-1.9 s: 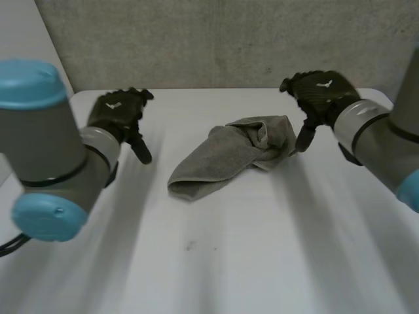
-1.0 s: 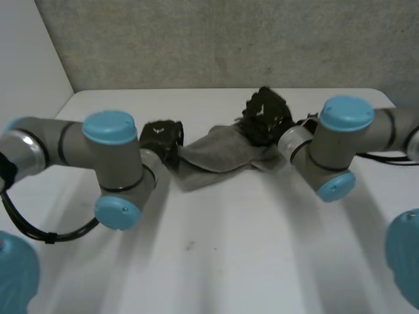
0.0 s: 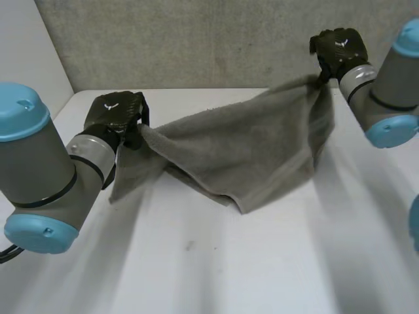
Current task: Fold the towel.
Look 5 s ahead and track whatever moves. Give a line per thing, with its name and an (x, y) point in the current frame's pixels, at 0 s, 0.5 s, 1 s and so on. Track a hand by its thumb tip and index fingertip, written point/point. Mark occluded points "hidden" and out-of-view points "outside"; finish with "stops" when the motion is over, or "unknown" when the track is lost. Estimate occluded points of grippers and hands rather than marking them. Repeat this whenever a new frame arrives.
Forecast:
gray towel: (234, 148) (229, 155) (224, 161) (223, 161) (223, 162) (221, 160) (246, 145) (235, 177) (225, 111) (206, 118) (200, 167)
left robot hand: (136, 144)/(146, 126) (137, 150)/(146, 131) (137, 154)/(145, 136) (137, 157)/(145, 139) (137, 160)/(146, 141) (138, 163)/(146, 144) (124, 153)/(134, 133) (111, 119)/(127, 97) (110, 61)/(124, 45) (114, 142)/(126, 126) (129, 200)/(141, 174)
right robot hand: (322, 82)/(313, 52) (276, 161)/(267, 127) (235, 220)/(227, 187) (249, 201)/(242, 181) (262, 197)/(253, 180) (271, 171)/(264, 151) (362, 119)/(344, 94) (373, 111)/(350, 89) (340, 39)/(328, 24) (314, 147)/(298, 131) (318, 208)/(301, 186)

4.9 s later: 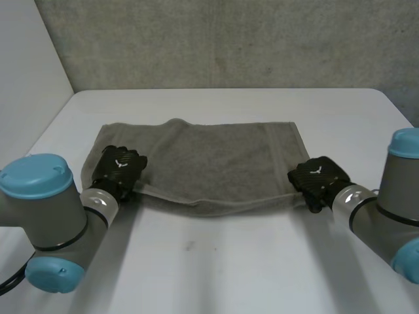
gray towel: (200, 167) (200, 167) (200, 168) (199, 169) (197, 170) (196, 171) (198, 169) (202, 166) (206, 169) (209, 172) (211, 172)
left robot hand: (130, 197)/(141, 171) (128, 215)/(141, 185) (112, 218)/(127, 184) (97, 222)/(113, 183) (82, 215)/(102, 171) (78, 229)/(100, 192) (82, 218)/(99, 198) (69, 213)/(87, 186) (82, 185)/(96, 163) (94, 157)/(104, 140) (96, 156)/(106, 122)
right robot hand: (315, 209)/(297, 187) (332, 203)/(317, 183) (331, 204)/(316, 184) (331, 205)/(316, 185) (330, 206)/(315, 186) (329, 208)/(314, 187) (329, 208)/(314, 188) (338, 206)/(321, 185) (324, 180)/(308, 161) (310, 154)/(295, 136) (320, 154)/(302, 123)

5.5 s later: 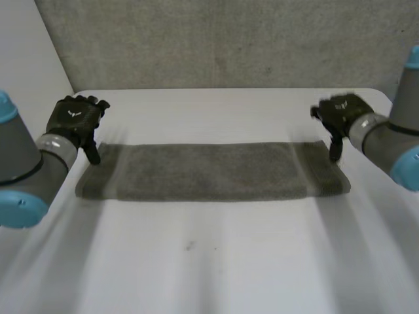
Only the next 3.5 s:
gray towel: (212, 171) (213, 171) (241, 176) (263, 183) (234, 183) (243, 186) (220, 184) (219, 185)
left robot hand: (96, 162)/(107, 105) (98, 176)/(108, 117) (100, 177)/(109, 117) (99, 177)/(109, 116) (101, 179)/(111, 117) (106, 181)/(117, 120) (122, 162)/(133, 97) (182, 199)/(184, 147)
right robot hand: (335, 159)/(314, 113) (344, 194)/(327, 161) (369, 172)/(354, 149) (317, 170)/(298, 142) (226, 214)/(203, 180) (306, 205)/(289, 175) (194, 211)/(163, 180) (235, 207)/(220, 164)

